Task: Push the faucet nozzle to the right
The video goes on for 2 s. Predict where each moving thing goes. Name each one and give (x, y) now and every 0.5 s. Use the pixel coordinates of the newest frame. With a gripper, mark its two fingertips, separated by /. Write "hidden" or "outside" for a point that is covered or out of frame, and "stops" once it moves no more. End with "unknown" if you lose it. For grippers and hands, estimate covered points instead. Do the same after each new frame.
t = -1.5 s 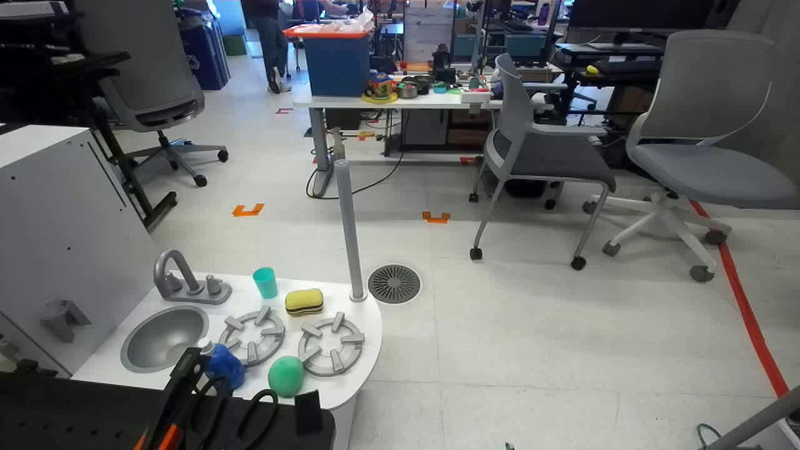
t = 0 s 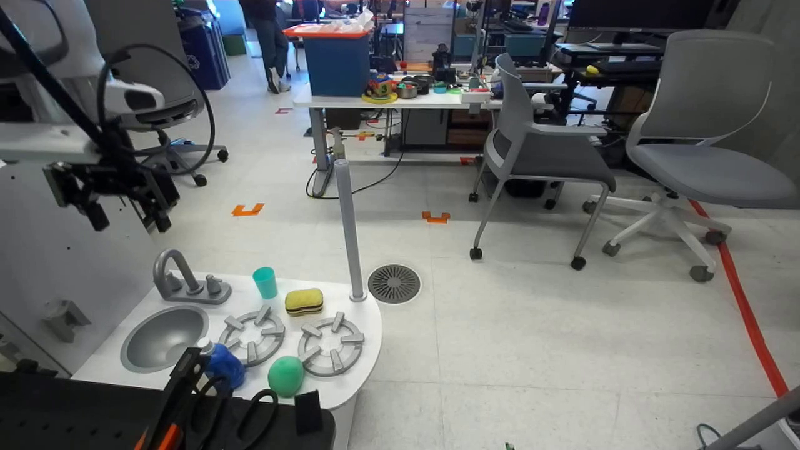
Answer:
gray curved faucet nozzle: (175, 273) (175, 273) (175, 273) (184, 270) (194, 268)
robot gripper: (101, 228)/(164, 229) (122, 284)/(180, 279) (122, 292)/(176, 284) (155, 284)/(206, 276) (187, 275)/(236, 268)

